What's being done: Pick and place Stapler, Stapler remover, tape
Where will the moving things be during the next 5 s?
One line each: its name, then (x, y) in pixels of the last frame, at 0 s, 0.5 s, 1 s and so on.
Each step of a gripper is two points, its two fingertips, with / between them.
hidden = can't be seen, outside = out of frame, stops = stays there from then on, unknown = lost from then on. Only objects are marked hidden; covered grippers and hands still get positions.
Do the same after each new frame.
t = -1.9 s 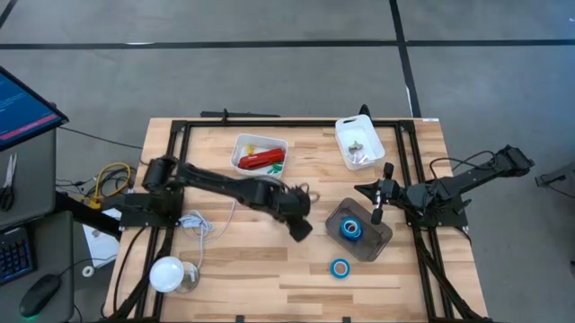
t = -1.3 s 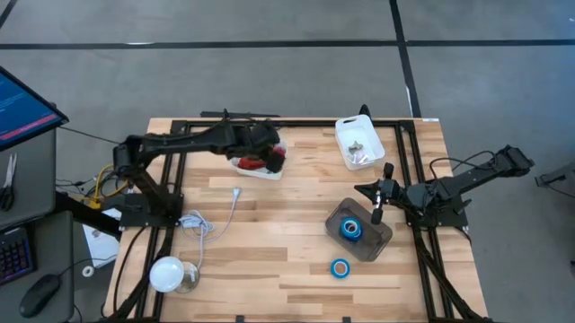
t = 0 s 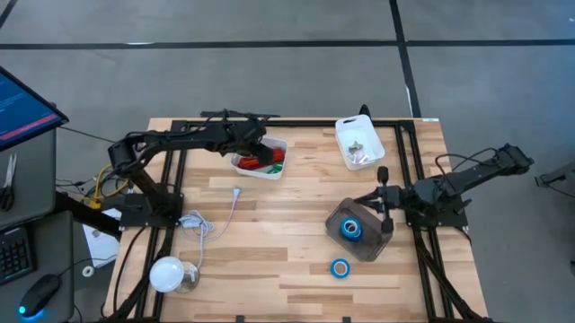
blue tape roll: (340, 268) (340, 268) (340, 268) hidden (340, 268) (338, 259) hidden hidden hidden hidden (364, 245)
robot's left gripper: (256, 147)/(262, 150) (275, 170)/(275, 170) (274, 178)/(274, 178) (268, 182)/(268, 182) (268, 183)/(268, 183) (268, 183)/(268, 183) (268, 183)/(268, 183) (268, 183)/(268, 183) (268, 192)/(268, 192) (250, 212)/(250, 212) (234, 212)/(234, 212)
robot's right gripper: (354, 201)/(354, 201) (347, 225)/(347, 225) (347, 262)/(347, 262) (345, 279)/(345, 272) (344, 282)/(343, 270) (338, 271)/(338, 269) (358, 245)/(358, 243) (364, 250)/(365, 242) (355, 256)/(355, 247) (343, 223)/(343, 223) (341, 218)/(341, 218)

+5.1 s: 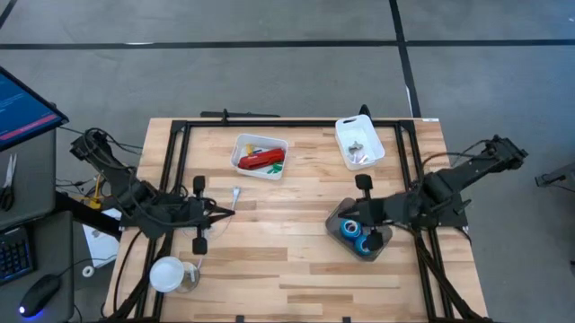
robot's left gripper: (235, 213)/(235, 213) (223, 199)/(223, 199) (213, 190)/(213, 190) (215, 192)/(215, 192) (216, 194)/(216, 194) (216, 194)/(216, 194) (216, 194)/(216, 194) (215, 191)/(215, 191) (208, 181)/(208, 181) (195, 180)/(195, 180) (210, 184)/(210, 184)
robot's right gripper: (339, 217)/(339, 217) (346, 201)/(346, 201) (372, 195)/(372, 195) (391, 183)/(391, 183) (393, 177)/(393, 177) (374, 182)/(374, 182) (364, 189)/(364, 189) (361, 198)/(361, 198) (361, 198)/(361, 198) (361, 196)/(361, 196) (360, 191)/(360, 191)

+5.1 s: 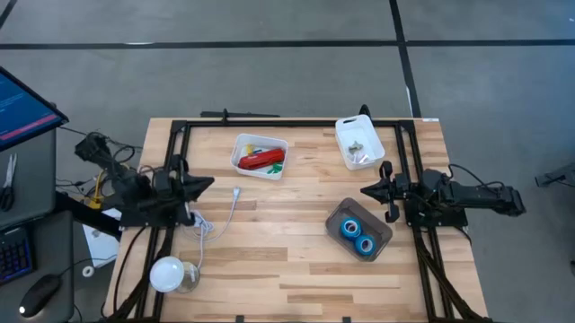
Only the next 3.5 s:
robot's left gripper: (213, 179)/(213, 179) (206, 172)/(206, 173) (204, 190)/(204, 190) (217, 201)/(217, 201) (220, 217)/(220, 217) stops

